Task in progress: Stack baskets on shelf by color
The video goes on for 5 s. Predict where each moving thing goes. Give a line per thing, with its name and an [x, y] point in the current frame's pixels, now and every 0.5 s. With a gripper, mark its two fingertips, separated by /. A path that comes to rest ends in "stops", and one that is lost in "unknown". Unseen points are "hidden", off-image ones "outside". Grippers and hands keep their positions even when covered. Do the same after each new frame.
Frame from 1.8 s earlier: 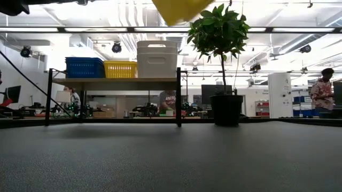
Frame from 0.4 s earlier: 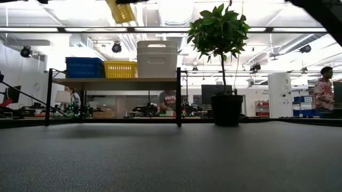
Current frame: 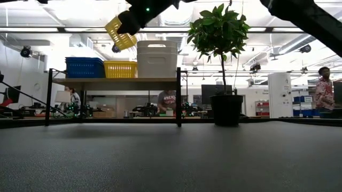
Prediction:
yellow plastic basket: [121, 33] [125, 39] [120, 50] [118, 56] [118, 59] stops
left gripper: outside outside outside outside outside outside outside [136, 14]/[135, 18] [135, 28]/[134, 29] [130, 45]/[134, 42] [120, 51]/[123, 49]
right gripper: [116, 32]/[119, 34] [120, 36]/[122, 38] [120, 39]/[128, 39] [119, 36]/[125, 37] [129, 33]/[133, 34] [155, 30]/[158, 32] [181, 28]/[184, 30] [203, 22]/[205, 24] [217, 13]/[218, 16] [217, 15]/[218, 18] [218, 18]/[219, 21]

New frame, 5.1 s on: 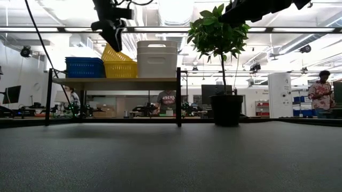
yellow plastic basket: [118, 59] [118, 59] [118, 59] [120, 57] [121, 54] [122, 52] [123, 53] [123, 53] [122, 58] [122, 67] [121, 68]
left gripper: [118, 52]/[121, 50] [117, 58]/[121, 52] [119, 57]/[120, 55] [122, 55]/[123, 53] [125, 53]/[127, 51] [129, 51]/[130, 49] [126, 50]/[127, 49] [122, 50]/[124, 48] [122, 54]/[124, 51] [123, 48]/[125, 46] [125, 37]/[126, 36]

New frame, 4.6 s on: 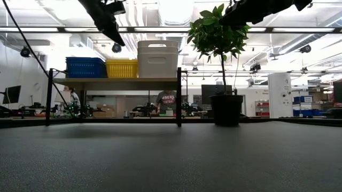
left gripper: [123, 46]/[125, 44] [126, 34]/[126, 34] [128, 22]/[127, 24] [121, 16]/[120, 18] [99, 16]/[98, 18] [77, 16]/[76, 18] [80, 23]/[80, 26] [82, 37]/[82, 40] [83, 47]/[83, 50] [83, 52]/[83, 55] [84, 55]/[83, 58]
right gripper: [219, 21]/[220, 24] [217, 21]/[218, 24] [215, 21]/[216, 24] [215, 25]/[216, 28] [218, 37]/[219, 40] [221, 49]/[223, 51] [240, 48]/[242, 50] [265, 27]/[267, 34] [275, 23]/[277, 48] stops

